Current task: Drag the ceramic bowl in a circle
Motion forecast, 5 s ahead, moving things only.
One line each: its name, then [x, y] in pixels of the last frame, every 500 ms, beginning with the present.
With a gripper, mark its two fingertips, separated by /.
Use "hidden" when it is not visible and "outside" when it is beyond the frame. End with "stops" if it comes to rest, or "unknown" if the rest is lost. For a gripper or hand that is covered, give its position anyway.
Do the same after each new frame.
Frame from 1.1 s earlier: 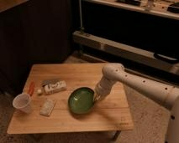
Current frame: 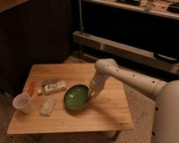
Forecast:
green ceramic bowl: [77, 98] [79, 96] [79, 93] [84, 94] [89, 96] [94, 97] [99, 98] [104, 99] [108, 100] [105, 100] [102, 100]
robot's right gripper: [91, 97]/[90, 97] [93, 96]/[92, 95] [92, 93]/[91, 93] [96, 86]/[95, 85] [106, 85]/[105, 84] [122, 90]/[122, 89] [134, 97]/[133, 97] [129, 101]/[127, 101] [121, 106]/[119, 106] [113, 105]/[112, 105] [107, 109]/[106, 108]

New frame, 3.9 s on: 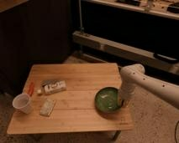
green ceramic bowl: [108, 100] [105, 100] [103, 100] [100, 100] [97, 100] [94, 100] [91, 100] [88, 100] [85, 100] [83, 100] [80, 100]
robot's right gripper: [122, 105]/[120, 105] [114, 105]/[113, 105] [109, 109]/[108, 108] [100, 108]/[99, 108] [93, 107]/[92, 107] [90, 102]/[89, 102] [91, 101]/[90, 101] [95, 102]/[94, 102] [92, 100]/[91, 100] [96, 98]/[95, 98] [94, 100]/[92, 100]

